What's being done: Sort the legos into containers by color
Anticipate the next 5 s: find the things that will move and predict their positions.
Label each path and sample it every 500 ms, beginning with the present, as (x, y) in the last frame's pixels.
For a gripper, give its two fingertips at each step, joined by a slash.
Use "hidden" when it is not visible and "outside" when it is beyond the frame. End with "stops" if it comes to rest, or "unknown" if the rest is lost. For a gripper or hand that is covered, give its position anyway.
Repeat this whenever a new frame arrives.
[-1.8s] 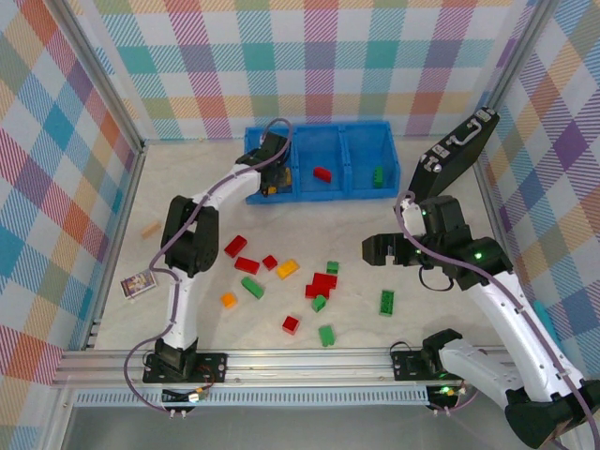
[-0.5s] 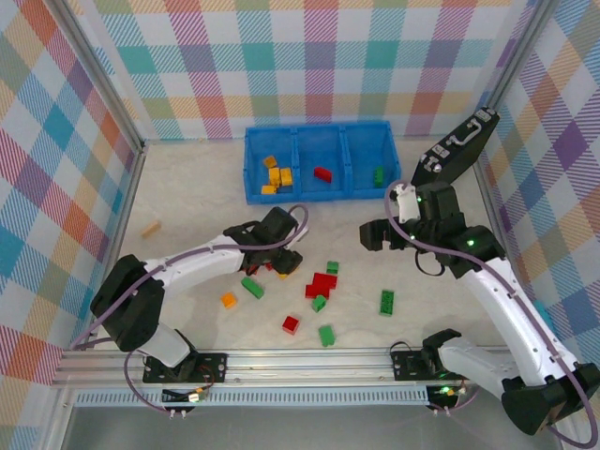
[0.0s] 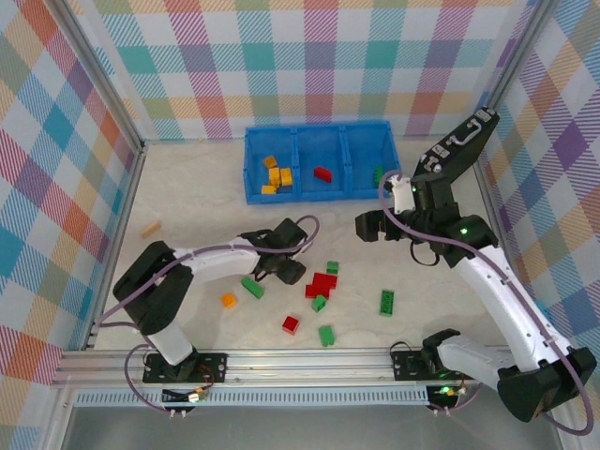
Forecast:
long yellow lego brick: hidden (290, 275) (285, 244) (277, 197) (277, 188) stops
long green lego brick: (386, 302) (386, 302) (386, 302) (386, 302) (386, 302) (386, 302) (387, 302) (388, 303) (379, 240) (372, 187) hidden
robot's left gripper: (282, 259)/(296, 272) (291, 264)/(299, 270) (289, 246)/(297, 250) (272, 169)/(281, 171) (268, 171)/(282, 172) (264, 152)/(282, 154) (217, 128)/(244, 131) (201, 177)/(233, 185) (185, 191)/(225, 204) (182, 191)/(223, 206) (179, 183)/(221, 199)
robot's right gripper: (359, 223)/(391, 216) (358, 222)/(389, 215) (359, 221)/(391, 213) (362, 227)/(394, 220) (366, 244)/(397, 244) (366, 260)/(397, 267) (377, 288)/(407, 301) (379, 297)/(395, 303) (371, 242)/(381, 244) (366, 170)/(376, 169) (362, 167)/(376, 166)

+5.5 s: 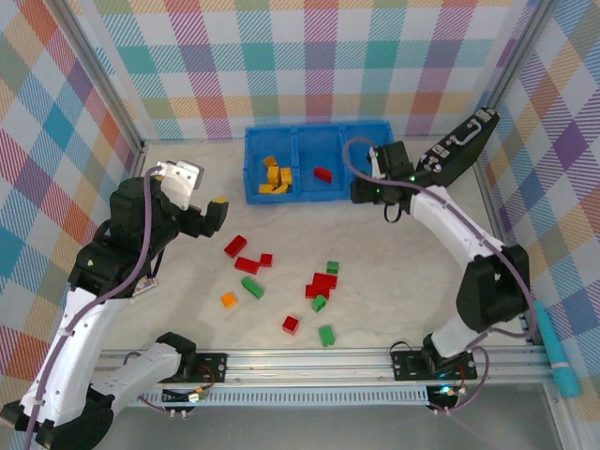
small green lego brick: (332, 267) (332, 267) (334, 267) (337, 268) hidden (372, 183) stops
robot's left gripper: (178, 182)/(220, 199) (179, 185)/(221, 204) (183, 191)/(223, 213) (181, 191)/(223, 212) (182, 186)/(223, 207) (178, 183)/(220, 204) (179, 183)/(221, 205) (179, 182)/(222, 204) (175, 187)/(218, 209) (172, 199)/(214, 222) (170, 201)/(213, 224)
robot's right gripper: (356, 193)/(378, 191) (326, 255)/(349, 257) (326, 266)/(347, 269) (335, 269)/(345, 269) (362, 198)/(372, 198) (369, 171)/(380, 171) (362, 170)/(387, 170) (329, 236)/(353, 227) (323, 309)/(340, 294) (315, 316)/(334, 297) (314, 314)/(328, 299)

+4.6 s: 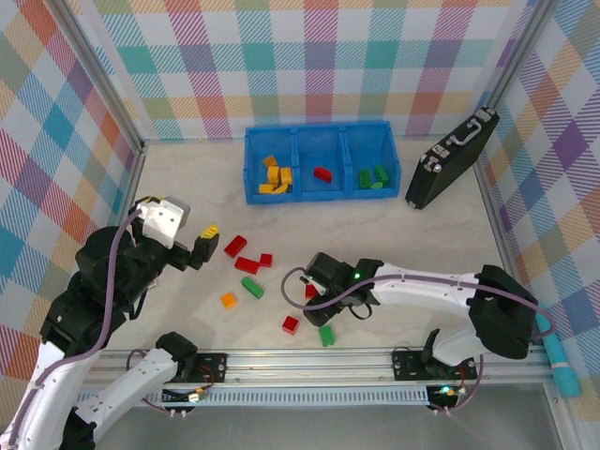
green lego brick: (326, 336) (326, 336) (326, 336) (326, 336) (326, 336) (326, 336) (326, 336) (326, 336) (327, 336) (331, 325) (345, 273)
robot's left gripper: (172, 200)/(214, 224) (169, 201)/(212, 224) (170, 201)/(213, 224) (169, 199)/(212, 222) (173, 195)/(216, 218) (175, 193)/(217, 216) (173, 192)/(216, 216) (173, 193)/(216, 218) (171, 195)/(214, 220) (176, 193)/(218, 218) (175, 188)/(218, 212)
robot's right gripper: (313, 314)/(331, 296) (313, 314)/(327, 299) (312, 308)/(319, 300) (326, 267)/(334, 261) (362, 180)/(372, 177) (361, 168)/(375, 166) (364, 178)/(383, 176) (333, 307)/(358, 297) (319, 335)/(346, 324) (323, 336)/(335, 330) (344, 272)/(355, 270)

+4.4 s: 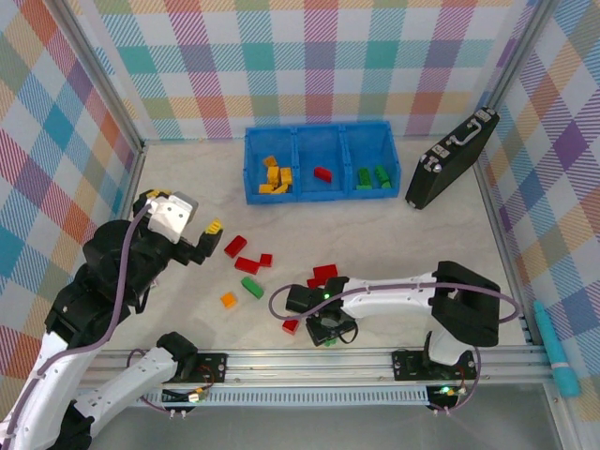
green lego brick: (328, 336) (343, 283) (357, 231) (371, 178) (371, 175) (371, 172) hidden hidden hidden (371, 172) (371, 171)
robot's left gripper: (174, 194)/(217, 219) (176, 189)/(218, 214) (180, 182)/(223, 207) (177, 198)/(219, 216) (202, 247)/(236, 245) (224, 290)/(247, 273) (244, 292)/(264, 275) (248, 298)/(265, 283) (257, 293)/(266, 287) (276, 256)/(283, 253) (353, 180)/(360, 178)
robot's right gripper: (320, 337)/(337, 328) (336, 300)/(346, 298) (367, 185)/(378, 184) (367, 174)/(379, 173) (360, 171)/(375, 170) (363, 153)/(383, 152) (356, 161)/(380, 158) (359, 165)/(384, 163) (361, 178)/(386, 176) (361, 195)/(385, 193) (377, 218)/(402, 220)

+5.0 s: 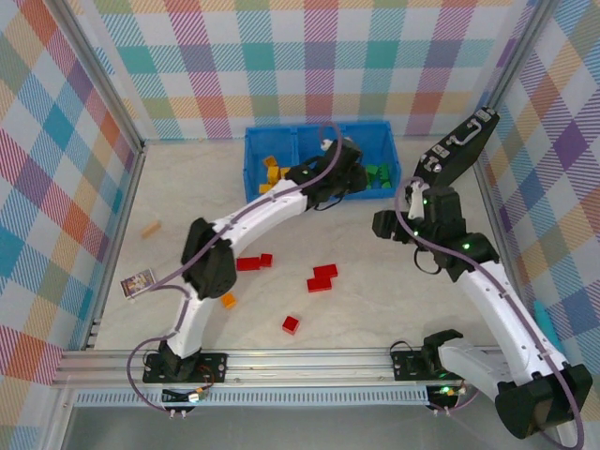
small yellow lego brick: (229, 300) (229, 300) (229, 300) (229, 300) (229, 300) hidden hidden hidden hidden (280, 182) (283, 180)
robot's left gripper: (354, 179)/(361, 178) (373, 177)/(384, 174) (358, 170)/(375, 167) (274, 173)/(298, 172) (206, 283)/(231, 273) (207, 309)/(231, 296) (223, 304)/(241, 294) (233, 301)/(242, 297) (260, 210)/(269, 206) (276, 174)/(284, 172) (269, 169)/(283, 164)
robot's right gripper: (377, 219)/(402, 221) (373, 245)/(394, 250) (372, 245)/(394, 251) (366, 234)/(390, 238) (360, 220)/(387, 220) (357, 220)/(385, 218) (355, 216)/(381, 213) (355, 216)/(381, 213) (354, 226)/(378, 226) (332, 257)/(358, 258) (320, 276)/(349, 272)

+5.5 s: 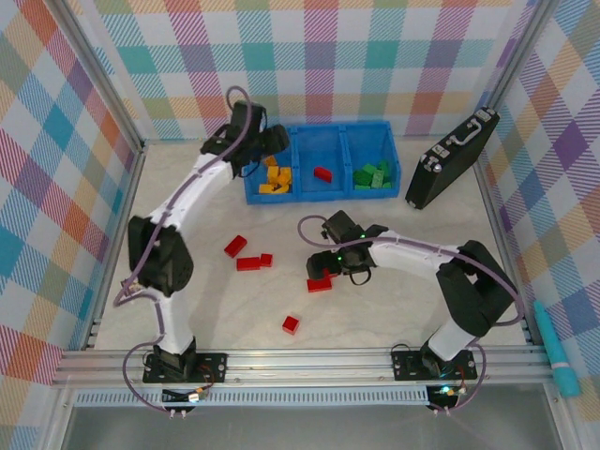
long red lego brick: (325, 272) (325, 272) hidden hidden hidden (321, 185) stops
robot's left gripper: (261, 144)/(280, 137) (211, 145)/(241, 142) (186, 191)/(222, 193) (178, 206)/(218, 213) (186, 203)/(225, 210) (188, 200)/(226, 207) (192, 200)/(229, 208) (204, 206)/(238, 215) stops
robot's right gripper: (314, 273)/(344, 267) (318, 273)/(342, 267) (327, 264)/(345, 258) (315, 188)/(332, 181) (315, 177)/(331, 170) (312, 176)/(332, 168) (307, 195)/(327, 187) (304, 276)/(336, 270) (306, 286)/(337, 282) (313, 287)/(333, 284) (320, 201)/(340, 197)

